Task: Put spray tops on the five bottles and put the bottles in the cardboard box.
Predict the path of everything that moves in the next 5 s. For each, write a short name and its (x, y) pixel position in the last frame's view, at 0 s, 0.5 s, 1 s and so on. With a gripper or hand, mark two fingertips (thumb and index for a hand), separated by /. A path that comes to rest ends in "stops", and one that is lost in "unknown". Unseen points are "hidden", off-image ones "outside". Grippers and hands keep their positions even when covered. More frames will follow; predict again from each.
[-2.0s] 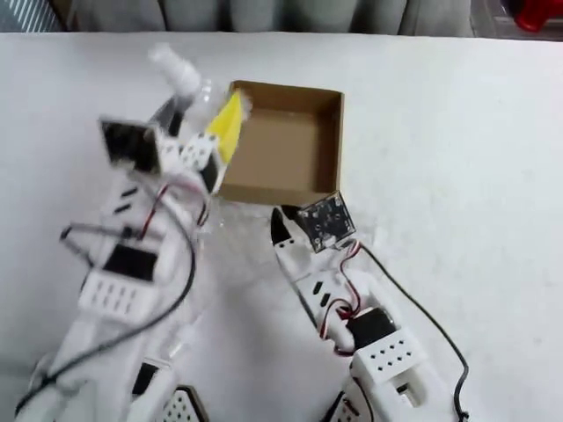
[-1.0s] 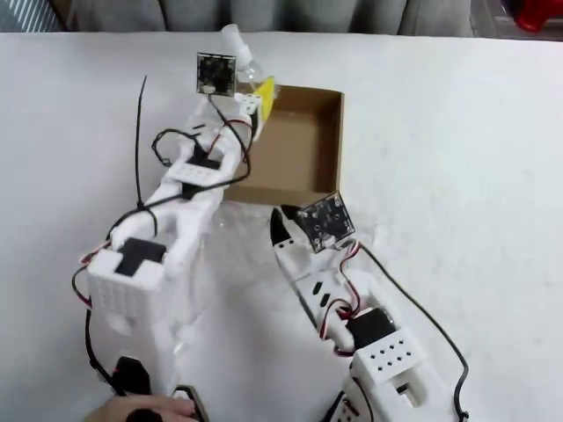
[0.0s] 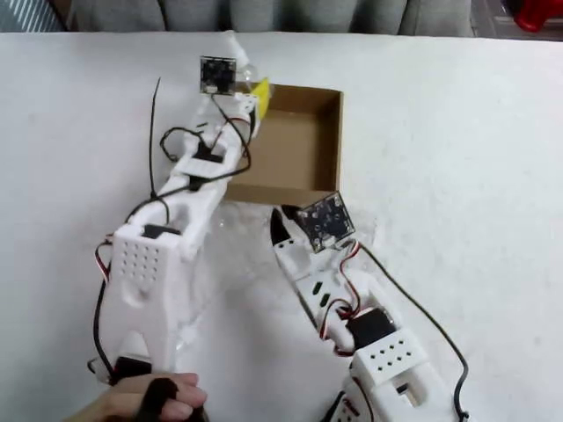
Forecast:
left gripper: (233, 79)/(267, 78) (237, 78)/(269, 81) (238, 78)/(275, 85) (236, 80)/(282, 91) (231, 78)/(287, 92) (220, 80)/(278, 111) (195, 102)/(260, 147) (192, 153)/(264, 196) (199, 182)/(269, 216) (197, 182)/(267, 213) (197, 183)/(261, 212)
hand on the left: (191, 411)/(198, 379) (203, 405)/(200, 384) (203, 406)/(196, 389) (195, 412)/(190, 394) (153, 410)/(174, 408) outside outside outside outside outside outside

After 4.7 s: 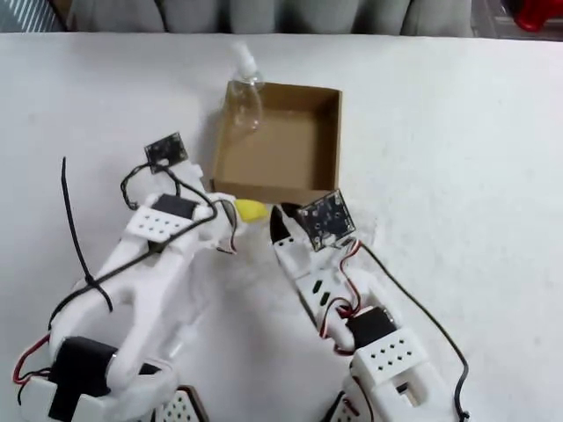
clear plastic bottle: (227, 244) (227, 244) (227, 244) (227, 244) (227, 244) (227, 244) (227, 244) (225, 239) (223, 235) (190, 244) (98, 252)
left gripper: (196, 181)/(267, 212) (198, 183)/(258, 211) (199, 186)/(250, 211) (201, 188)/(241, 210) (201, 188)/(246, 209) (202, 192)/(249, 216) (202, 192)/(249, 216) (204, 192)/(245, 214) (205, 193)/(240, 211) (175, 202)/(218, 210) (74, 225)/(115, 213)
right gripper: (274, 205)/(281, 202) (274, 205)/(281, 202) (274, 205)/(281, 202) (274, 205)/(281, 202) (274, 205)/(281, 202) (274, 205)/(281, 202) (274, 205)/(281, 202) (274, 205)/(281, 202) (274, 205)/(281, 202) (276, 210)/(283, 207) (255, 265)/(262, 253)

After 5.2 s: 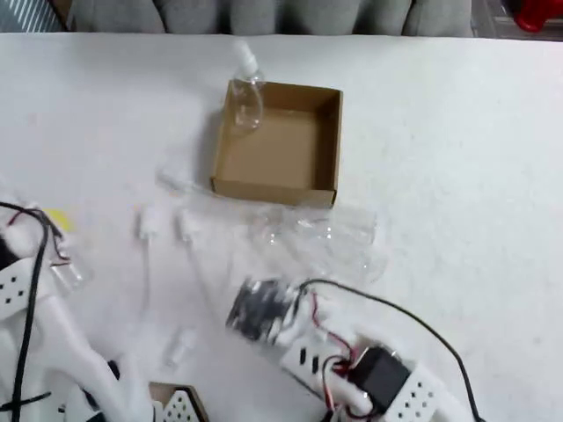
clear plastic bottle: (57, 258) (18, 261) (6, 263) (5, 262) (5, 262) (20, 239) (104, 191) (170, 174) (197, 181) (219, 187) (218, 190)
white spray top: (186, 336) (186, 336) (186, 336) (186, 336) (188, 332) (220, 278) (305, 215) (337, 153) (319, 84) (296, 32) (252, 49)
left gripper: (30, 241)/(68, 219) (5, 247)/(24, 221) (0, 251)/(7, 222) (0, 251)/(4, 222) (0, 251)/(2, 222) (0, 219)/(17, 195) (74, 175)/(118, 166) (141, 164)/(198, 164) (171, 170)/(231, 172) (196, 176)/(258, 180) (197, 178)/(257, 185)
right gripper: (240, 300)/(247, 282) (193, 361)/(209, 328) (174, 373)/(187, 330) (172, 356)/(182, 322) (176, 340)/(189, 319) (208, 287)/(225, 271) (290, 214)/(315, 205) (319, 144)/(351, 142) (296, 74)/(335, 75) (269, 22)/(313, 24) (226, 42)/(269, 38)

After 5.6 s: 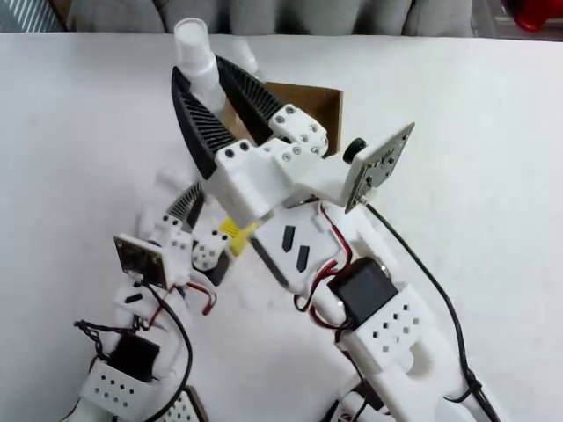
clear plastic bottle: (217, 193) (216, 198) (216, 197) (216, 195) (216, 195) (217, 195) (217, 195) (209, 191) (197, 168) (199, 175) (201, 181)
white spray top: (201, 70) (187, 75) (193, 98) (204, 118) (208, 127) (214, 151) (212, 153) (193, 146) (179, 119) (174, 131) (169, 144)
left gripper: (199, 182)/(257, 190) (198, 186)/(256, 194) (198, 185)/(256, 193) (199, 183)/(256, 191) (199, 183)/(256, 191) (201, 184)/(258, 192) (199, 182)/(255, 192) (197, 174)/(240, 178) (182, 158)/(225, 156) (181, 163)/(226, 161) (180, 168)/(226, 166)
right gripper: (174, 67)/(216, 55) (161, 72)/(200, 60) (173, 98)/(208, 88) (185, 109)/(213, 101) (188, 100)/(207, 94) (200, 120)/(210, 116) (228, 118)/(238, 116) (280, 181)/(289, 179) (218, 251)/(226, 245) (211, 247)/(219, 240) (204, 244)/(212, 235)

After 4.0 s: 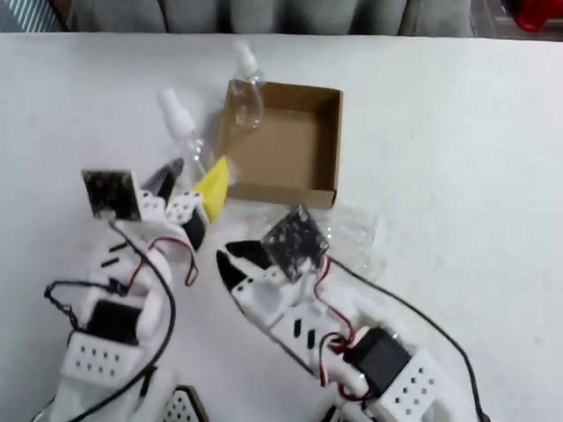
clear plastic bottle: (197, 168) (199, 175) (201, 181) (203, 187) (215, 185) (212, 159) (229, 126) (243, 118) (246, 122) stops
white spray top: (179, 119) (174, 131) (169, 144) (165, 158) (179, 163) (187, 130) (210, 95) (230, 82) (235, 84) stops
left gripper: (182, 158)/(225, 156) (181, 163)/(226, 161) (180, 168)/(226, 166) (179, 174)/(227, 171) (187, 176)/(237, 175) (190, 146)/(236, 146) (210, 111)/(256, 111) (226, 102)/(269, 103) (230, 106)/(271, 107) (232, 111)/(271, 113) (230, 109)/(268, 112)
right gripper: (218, 251)/(226, 245) (211, 247)/(219, 240) (204, 244)/(212, 235) (201, 240)/(209, 229) (253, 218)/(261, 213) (364, 225)/(373, 224) (393, 234)/(400, 233) stops

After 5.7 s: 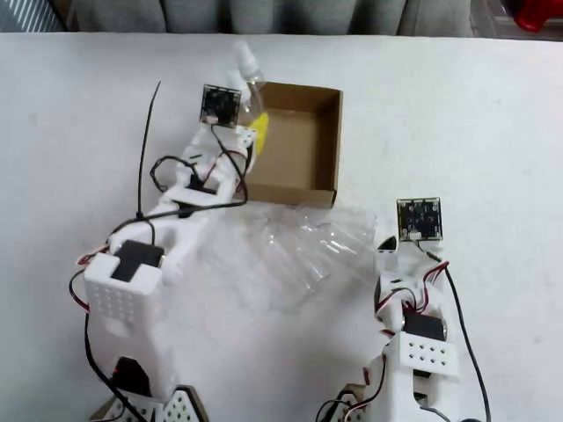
left gripper: (230, 108)/(267, 113) (230, 108)/(267, 113) (229, 108)/(274, 116) (227, 107)/(292, 125) (213, 119)/(283, 143) (183, 146)/(258, 168) (152, 183)/(230, 207) (159, 209)/(236, 246) (186, 219)/(258, 258) (219, 222)/(284, 260) (252, 225)/(310, 263)

